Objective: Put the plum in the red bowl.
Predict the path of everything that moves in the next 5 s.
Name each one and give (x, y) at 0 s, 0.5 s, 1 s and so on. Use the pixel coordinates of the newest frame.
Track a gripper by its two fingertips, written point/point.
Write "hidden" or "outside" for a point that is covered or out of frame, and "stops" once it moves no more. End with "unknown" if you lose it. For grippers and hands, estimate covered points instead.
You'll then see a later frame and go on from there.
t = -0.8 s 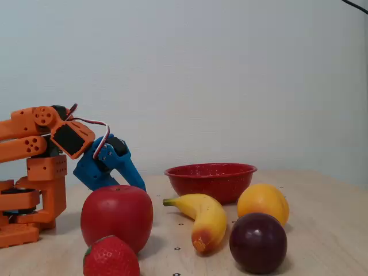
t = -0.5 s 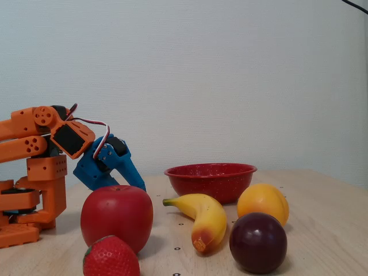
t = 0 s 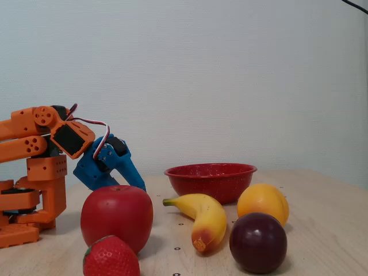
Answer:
blue gripper: (141, 207)/(146, 202) (132, 214)/(138, 210) (136, 192)/(142, 188) (163, 147)/(183, 138) (191, 167)/(248, 147) (209, 229)/(294, 202) (218, 252)/(302, 224) (221, 256)/(302, 229) (223, 263)/(304, 234) (229, 266)/(308, 237) (231, 268)/(306, 242)

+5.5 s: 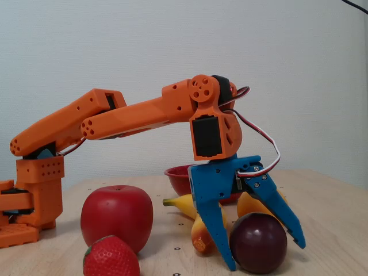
dark purple plum: (258, 243) (251, 242) (247, 172) (226, 65) (198, 83) (213, 143) (217, 179) (208, 179) (213, 178) (210, 178) (208, 179)
blue gripper: (233, 270)/(304, 248) (226, 268)/(292, 248) (228, 201)/(287, 172) (217, 93)/(260, 56) (184, 98)/(216, 71) (178, 142)/(218, 121) (173, 153)/(206, 140) (167, 116)/(172, 112) (131, 155)/(135, 150) (140, 187)/(144, 182) (145, 206)/(150, 201)

